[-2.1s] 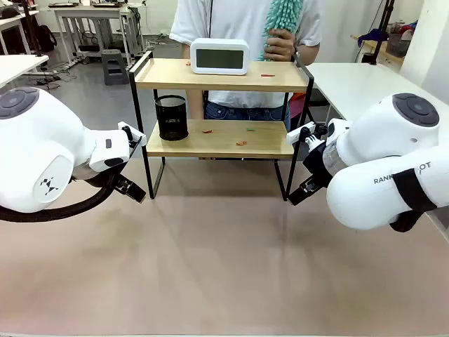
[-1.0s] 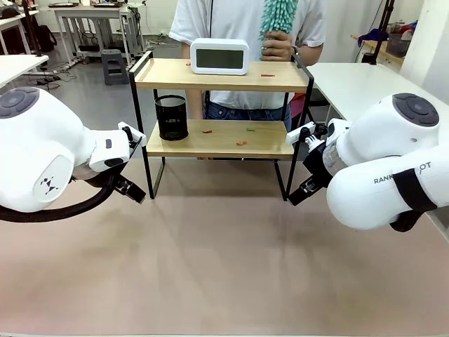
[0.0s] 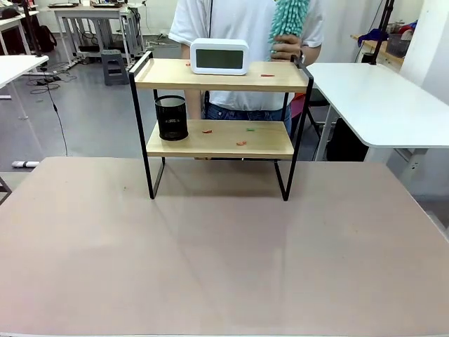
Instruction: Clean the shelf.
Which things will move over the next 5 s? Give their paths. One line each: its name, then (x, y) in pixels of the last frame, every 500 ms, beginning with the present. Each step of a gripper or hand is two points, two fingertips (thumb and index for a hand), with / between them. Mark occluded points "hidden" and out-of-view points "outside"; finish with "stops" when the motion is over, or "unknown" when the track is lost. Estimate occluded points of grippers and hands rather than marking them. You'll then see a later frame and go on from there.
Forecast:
teal microfiber duster: (289, 18) (319, 22) (342, 76) (345, 87) (347, 89) (347, 88) (347, 90) (347, 91) (360, 89) (376, 86) (393, 84)
hand on the right: (281, 37)/(274, 38) (306, 48)/(300, 49) (314, 73)/(309, 84) (315, 77)/(310, 91) (316, 77)/(310, 93) (316, 75)/(310, 92) (316, 76)/(310, 93) (316, 77)/(310, 94) (308, 95)/(304, 110) (298, 118)/(297, 131) (288, 140)/(290, 151)
robot's right gripper: outside outside outside outside outside (395, 102)/(391, 62) (372, 106)/(368, 67) (365, 107)/(361, 75) (357, 101)/(355, 89) (357, 99)/(356, 94) (439, 106)/(437, 100)

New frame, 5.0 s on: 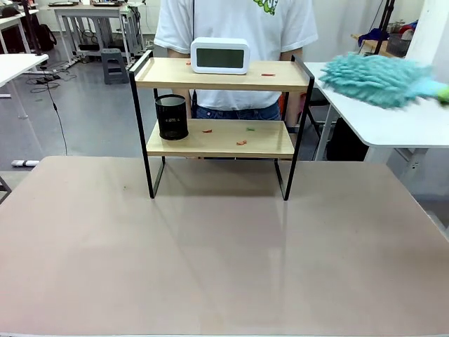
teal microfiber duster: (393, 84) (407, 125) (410, 149) (410, 149) (410, 149) (396, 159) (364, 158) (330, 139) (312, 131) (293, 131) (280, 133)
black mesh pen holder: (172, 118) (172, 118) (172, 118) (173, 117) (175, 114) hidden (222, 29) (227, 28) (244, 22) (257, 18) (258, 19)
hand on the right: (288, 140)/(290, 151) outside outside (198, 94)/(193, 103) (185, 100)/(182, 117) outside (228, 17)/(227, 30) (234, 15)/(232, 28) (253, 7)/(250, 22) (267, 2)/(264, 16) (267, 4)/(263, 18)
robot's right gripper: (439, 106)/(437, 100) outside outside outside outside outside (411, 177)/(408, 177) (387, 161)/(383, 161) (340, 152)/(335, 152) (317, 156)/(312, 155) (302, 160)/(298, 160)

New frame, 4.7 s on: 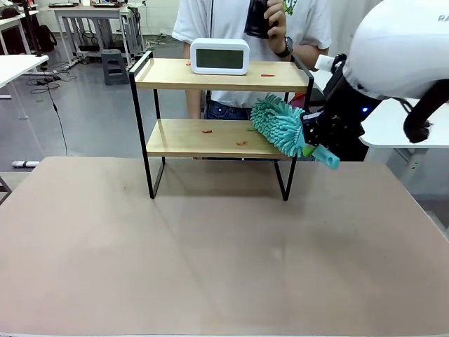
teal microfiber duster: (289, 130) (274, 135) (257, 148) (240, 161) (240, 168) (312, 151) (393, 158) (408, 162) stops
black mesh pen holder: (260, 18) (257, 20) (254, 19) (251, 18) (249, 17) (249, 15) (251, 15) hidden (181, 112) stops
white digital clock: (220, 57) (220, 57) (220, 57) (220, 57) (220, 57) (220, 57) (220, 57) (220, 57) (220, 57) (220, 57) (224, 43)
small red paper scrap: (207, 131) (207, 131) (192, 160) (176, 189) (164, 212) stops
orange paper scrap: (241, 143) (241, 143) (216, 169) (191, 195) (171, 216) stops
green paper scrap: (250, 129) (241, 129) (204, 167) (166, 205) (137, 236) stops
hand on the right: (269, 3)/(265, 17) (265, 5)/(262, 19) (262, 4)/(259, 18) (259, 3)/(256, 17) (257, 3)/(253, 17) (256, 2)/(253, 15) (260, 2)/(256, 16) (250, 57)/(242, 66) (202, 92)/(195, 101) (209, 68)/(199, 77) (233, 29)/(221, 36)
robot's right gripper: (310, 156)/(305, 155) (293, 162)/(289, 161) (259, 161)/(255, 160) (242, 172)/(237, 172) (287, 189)/(285, 189) (346, 173)/(344, 172) outside outside outside stops

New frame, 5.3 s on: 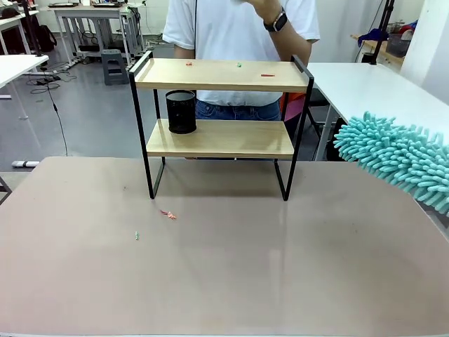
teal microfiber duster: (407, 161) (396, 56) (361, 44) (366, 42) (318, 41) (285, 53) (248, 58) (223, 56) (208, 56) (224, 64) (267, 55)
white digital clock: (237, 1) (234, 3) (223, 3) (219, 3) (225, 2) (246, 1) hidden hidden hidden (257, 2) (258, 3)
thin red paper strip: (267, 75) (267, 75) (267, 75) (267, 75) (267, 75) hidden hidden hidden hidden (162, 239) (155, 252)
orange paper scrap: (189, 64) (189, 64) (189, 64) (189, 64) (189, 64) (189, 64) (189, 64) (181, 65) (169, 68) hidden (148, 227)
green paper scrap: (239, 65) (239, 65) (239, 65) (239, 65) (239, 65) (239, 65) hidden hidden hidden hidden (163, 213)
hand on the right: (248, 0)/(240, 0) (248, 4)/(229, 0) (239, 6)/(218, 0) (235, 11)/(214, 2) (242, 3)/(222, 0) (264, 0)/(244, 0) (278, 6)/(261, 3) (277, 9)/(261, 4) (271, 6)/(255, 2) (273, 3)/(255, 0) (275, 4)/(256, 0)
robot's right gripper: outside outside (388, 78)/(382, 75) (387, 76)/(381, 73) (332, 63)/(327, 61) (298, 77)/(292, 75) (259, 78)/(254, 76) (231, 74)/(226, 73) (227, 73)/(223, 71) (268, 73)/(264, 69) (354, 72)/(354, 65)

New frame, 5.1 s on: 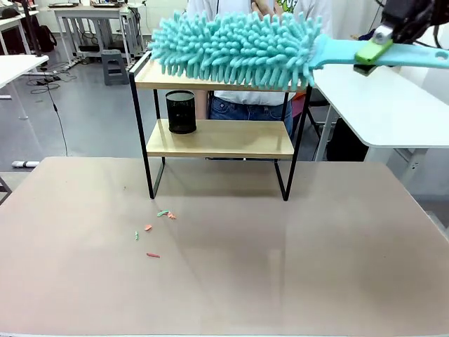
teal microfiber duster: (277, 52) (379, 36) (401, 87) (414, 117) (414, 117) (414, 115) (351, 128) (313, 145) (279, 146) (257, 142) (253, 143)
white digital clock: (258, 4) (260, 3) (238, 30) (224, 49) (222, 55) stops
hand on the right: (276, 5)/(256, 0) (276, 6)/(256, 1) (248, 21)/(232, 22) (235, 27)/(223, 29) (251, 45)/(245, 44) (287, 140)/(288, 152) outside outside outside outside outside
robot's left gripper: outside outside outside outside outside outside (11, 14)/(39, 55) (81, 50)/(93, 83) (164, 68)/(169, 93) (204, 110)/(217, 127) (195, 143)/(214, 150)
robot's right gripper: (362, 70)/(363, 63) outside outside outside outside outside outside outside (408, 165)/(412, 161) (374, 137)/(377, 132) (370, 144)/(373, 139)

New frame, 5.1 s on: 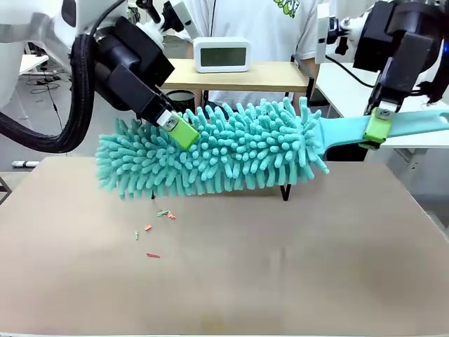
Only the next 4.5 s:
teal microfiber duster: (253, 143) (251, 143) (257, 145) (261, 146) (259, 153) (250, 142) (195, 94) (57, 62) (35, 104) (41, 123)
robot's left gripper: (195, 144)/(214, 150) (214, 156)/(219, 157) (214, 169)/(215, 169) (213, 170)/(216, 170) (209, 177)/(212, 176) (207, 176)/(210, 175) (179, 111)/(183, 114) (25, 45)/(29, 54) (50, 121)/(49, 126) (43, 114)/(42, 121)
robot's right gripper: (370, 146)/(373, 141) (375, 147)/(378, 141) (380, 147)/(384, 141) (377, 152)/(390, 132) (359, 126)/(368, 101) (396, 180)/(397, 147) (404, 162)/(403, 127) (409, 172)/(408, 137) stops

